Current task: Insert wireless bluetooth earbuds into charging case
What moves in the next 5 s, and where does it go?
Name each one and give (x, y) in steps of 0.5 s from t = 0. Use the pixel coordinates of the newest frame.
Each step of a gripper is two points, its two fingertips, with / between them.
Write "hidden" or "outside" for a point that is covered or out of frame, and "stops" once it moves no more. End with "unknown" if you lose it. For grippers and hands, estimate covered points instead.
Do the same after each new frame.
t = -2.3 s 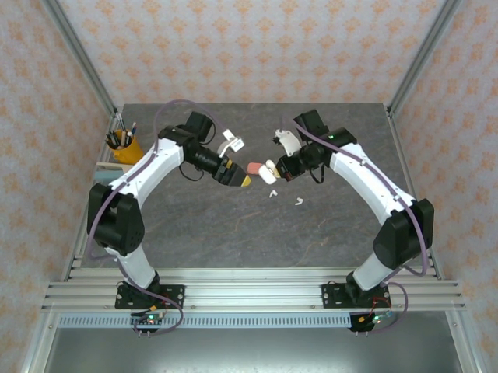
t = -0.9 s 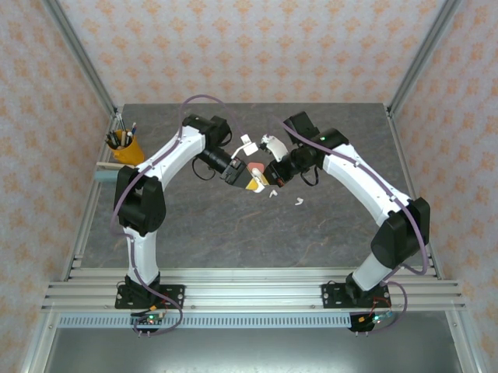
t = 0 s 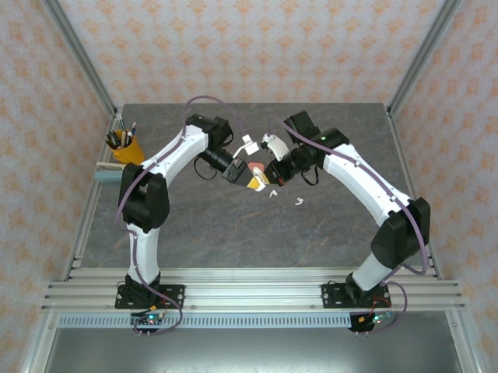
white charging case: (260, 179) (253, 171) (233, 153) (223, 156) (228, 166) (229, 172) stops
left gripper: (258, 186)/(254, 178) (253, 183)/(247, 173) (240, 161)/(231, 157) (229, 163)/(221, 160) (235, 174)/(226, 170) (236, 181)/(227, 176) stops
right gripper: (267, 183)/(263, 173) (288, 152)/(289, 143) (293, 169)/(300, 160) (272, 179)/(285, 181) (262, 182)/(276, 192) stops

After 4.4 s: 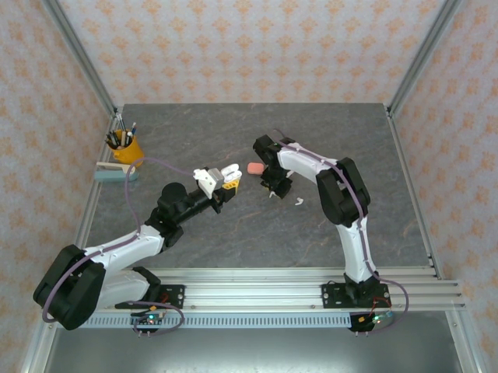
white charging case: (231, 173) (231, 173) (232, 172) (232, 171) (232, 171) (232, 170) (232, 171) (233, 168) (241, 157) (254, 147) (266, 138)
left gripper: (238, 180)/(230, 176) (238, 180)/(230, 176) (239, 179)/(230, 175) (239, 179)/(230, 174) (239, 179)/(230, 174) (239, 178)/(231, 174) (239, 178)/(231, 174) (239, 176)/(231, 172) (248, 164)/(239, 160) (260, 155)/(251, 151) (272, 145)/(263, 141)
right gripper: (263, 186)/(277, 195) (262, 186)/(276, 194) (261, 187)/(275, 195) (261, 188)/(275, 195) (265, 190)/(273, 195) (269, 190)/(274, 193) (272, 182)/(277, 185) (273, 163)/(278, 163) (271, 143)/(273, 137) (266, 143)/(269, 136) (261, 142)/(265, 136)

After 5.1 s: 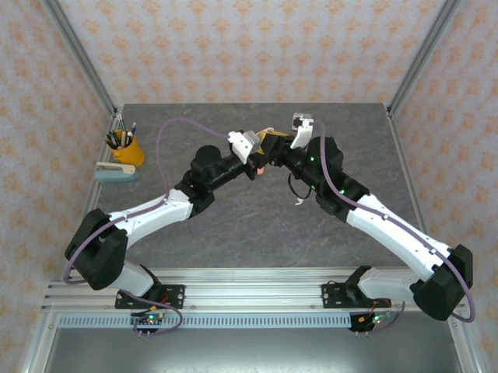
right gripper: (261, 142)/(265, 136) (261, 140)/(265, 134) (260, 141)/(265, 135) (260, 141)/(264, 136) (260, 141)/(264, 136) (260, 142)/(265, 137) (261, 144)/(266, 138) (264, 142)/(271, 136) (271, 138)/(282, 132) (278, 133)/(293, 129) (295, 136)/(311, 134)

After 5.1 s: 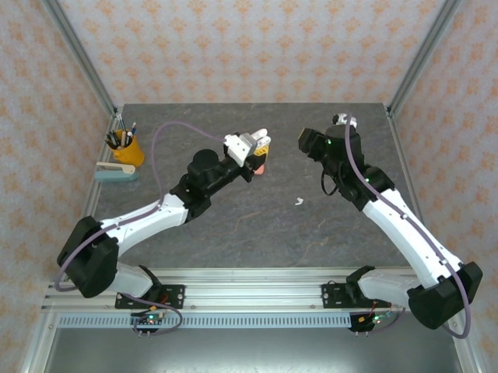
white charging case: (261, 138) (248, 150) (244, 157) stops
white earbud: (260, 143) (248, 154) (242, 162) stops
left gripper: (268, 146)/(259, 142) (255, 159)/(247, 154) (251, 166)/(242, 161) stops
right gripper: (299, 138)/(314, 137) (296, 184)/(311, 184) (289, 189)/(307, 197) (287, 192)/(304, 201) (286, 193)/(304, 202) (288, 194)/(303, 203) (292, 197)/(302, 204) (295, 199)/(301, 204) stops

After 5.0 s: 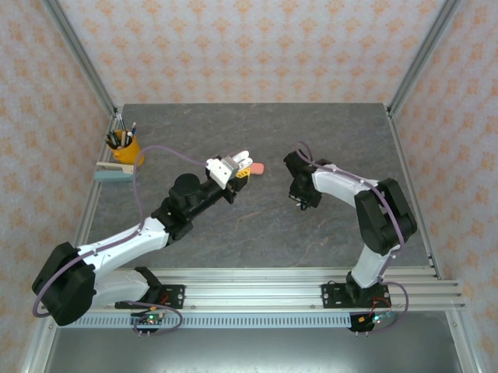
right gripper: (296, 200)/(303, 204) (294, 201)/(303, 204) (287, 201)/(308, 204) (284, 190)/(306, 199) (282, 194)/(305, 201) (283, 199)/(303, 206) (288, 201)/(301, 206) (293, 202)/(300, 205) (295, 200)/(302, 203) (294, 186)/(299, 186) (288, 155)/(291, 149)

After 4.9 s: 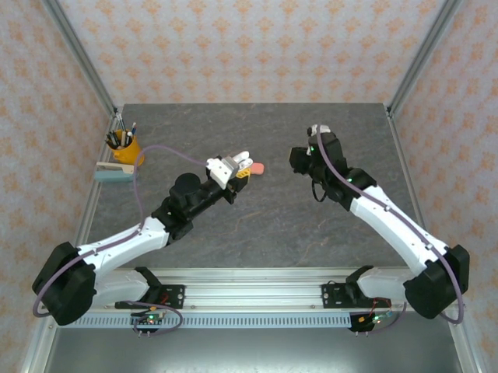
white charging case: (243, 160) (253, 151) (264, 141) stops
white earbud: (241, 165) (251, 155) (261, 146) stops
left gripper: (250, 169)/(241, 164) (260, 159)/(251, 155) (271, 150)/(263, 145) (276, 150)/(268, 144) stops
right gripper: (289, 159)/(292, 152) (282, 141)/(286, 135) (279, 141)/(281, 135) (276, 139)/(279, 133) (275, 138)/(277, 133) (274, 140)/(276, 135) (274, 141)/(276, 135) (273, 141)/(275, 135) (272, 141)/(275, 135) (269, 141)/(274, 136) (269, 141)/(284, 135)

